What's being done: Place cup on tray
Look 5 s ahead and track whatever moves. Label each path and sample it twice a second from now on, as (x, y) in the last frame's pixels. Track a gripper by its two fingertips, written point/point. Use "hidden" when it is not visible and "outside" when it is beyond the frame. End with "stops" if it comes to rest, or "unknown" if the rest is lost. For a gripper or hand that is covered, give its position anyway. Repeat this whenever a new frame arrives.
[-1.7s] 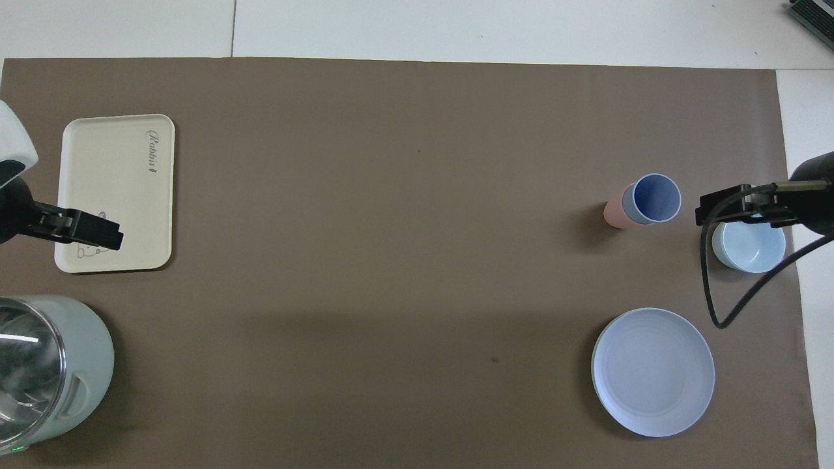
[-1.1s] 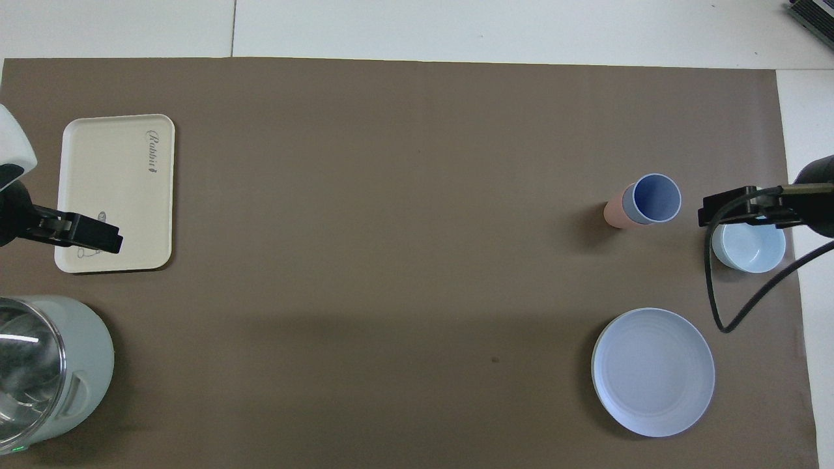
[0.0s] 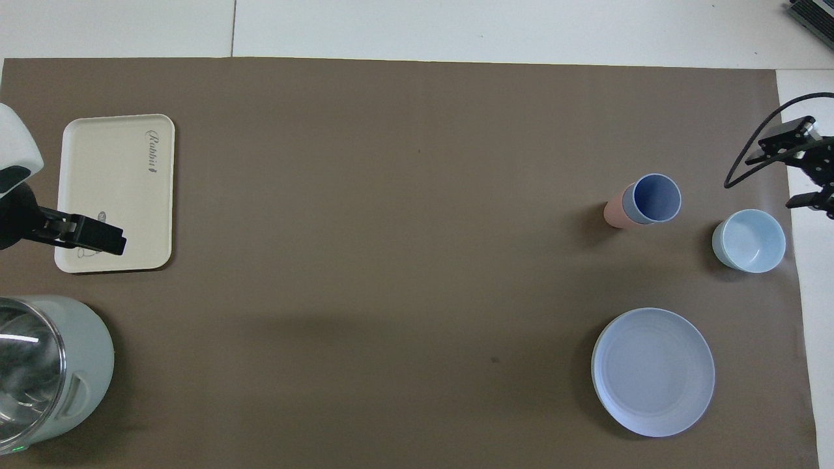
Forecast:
blue cup: (646, 202) (646, 202) (646, 202) (646, 202) (646, 202) (628, 207) (587, 210) (521, 192) (460, 169) (444, 164) (446, 158)
pink cup: (635, 207) (635, 207) (635, 207) (635, 207) (635, 207) (621, 210) (585, 212) (526, 197) (468, 177) (453, 172) (457, 168)
robot's left gripper: (118, 245)/(48, 234) (119, 245)/(49, 235) (119, 246)/(50, 235) (120, 246)/(50, 235) (120, 244)/(50, 234) (122, 245)/(52, 234) (128, 243)/(59, 233) (276, 215)/(207, 233) (398, 171)/(344, 213) (409, 159)/(371, 191) (418, 153)/(389, 179)
robot's right gripper: (791, 199)/(753, 159) (744, 201)/(723, 159) (707, 212)/(692, 172) (661, 215)/(649, 175) (643, 227)/(631, 187) (612, 233)/(604, 196) (564, 234)/(552, 194) (506, 220)/(499, 173) (439, 206)/(440, 156) (440, 203)/(442, 152) (442, 196)/(446, 145)

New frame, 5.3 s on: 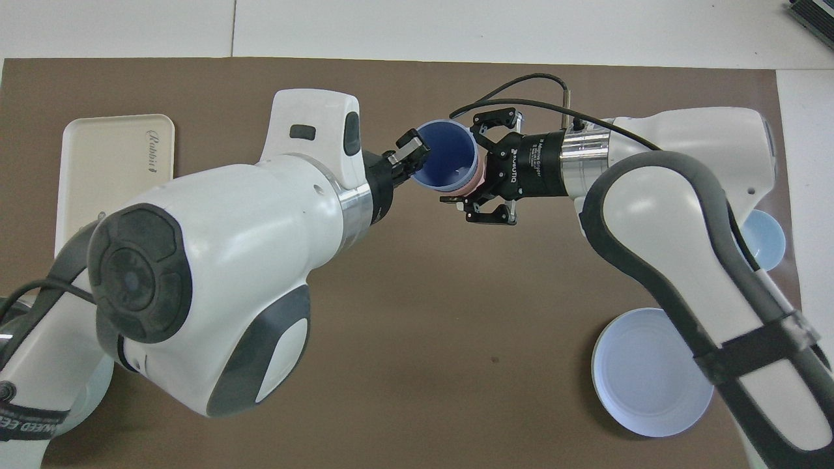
blue cup: (446, 155) (439, 151) (417, 150) (305, 138) (174, 155) (101, 174) (93, 184) (100, 189) stops
pink cup: (457, 165) (466, 157) (476, 147) (550, 129) (618, 152) (632, 187) (632, 200) (631, 204) stops
robot's left gripper: (416, 157)/(407, 166) (419, 159)/(416, 162) (391, 158)/(388, 161) (240, 151)/(237, 154) (102, 165)/(99, 167) (49, 176)/(47, 177) (66, 189)/(64, 190) (68, 191)/(66, 192) (85, 173)/(51, 184) (83, 185)/(20, 183) (159, 231)/(94, 222)
robot's right gripper: (442, 196)/(446, 145) (448, 191)/(453, 140) (457, 185)/(464, 134) (542, 155)/(556, 109) (603, 187)/(612, 145) (611, 218)/(617, 180) (611, 220)/(617, 182) (607, 225)/(613, 188) (610, 232)/(617, 189) (620, 228)/(629, 181) (637, 229)/(644, 182)

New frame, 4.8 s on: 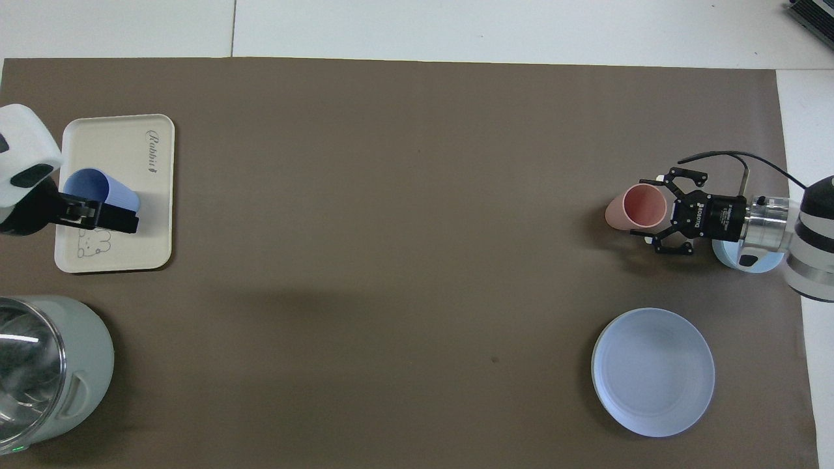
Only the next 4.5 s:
robot's left gripper: (133, 224)/(69, 214) (132, 228)/(60, 220) (122, 229)/(50, 222) stops
robot's right gripper: (629, 229)/(637, 183) (663, 228)/(666, 180) (673, 240)/(649, 196) (649, 241)/(605, 210) (681, 230)/(617, 218) (752, 214)/(677, 207) (786, 246)/(708, 234) (778, 250)/(704, 238) (781, 246)/(705, 241) (777, 232)/(703, 226)

